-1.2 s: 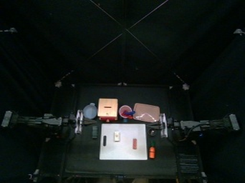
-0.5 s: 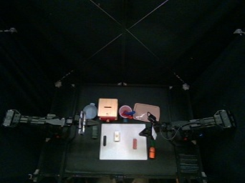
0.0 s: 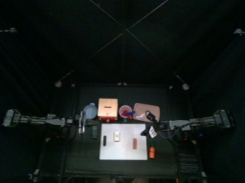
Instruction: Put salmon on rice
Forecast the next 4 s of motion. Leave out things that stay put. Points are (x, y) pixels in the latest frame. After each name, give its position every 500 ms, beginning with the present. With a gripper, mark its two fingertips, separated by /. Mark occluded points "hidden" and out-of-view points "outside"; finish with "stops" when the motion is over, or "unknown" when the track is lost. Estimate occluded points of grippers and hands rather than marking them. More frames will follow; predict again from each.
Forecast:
pink salmon slice: (135, 144) (135, 144) (135, 144) (135, 144) (132, 143) (123, 140) (117, 136) stops
robot's right gripper: (141, 133)/(141, 133) (139, 138)/(139, 138) (133, 143)/(139, 141) (130, 146)/(138, 143) (131, 146)/(136, 145) (119, 138)/(123, 137) (114, 136)/(119, 136) stops

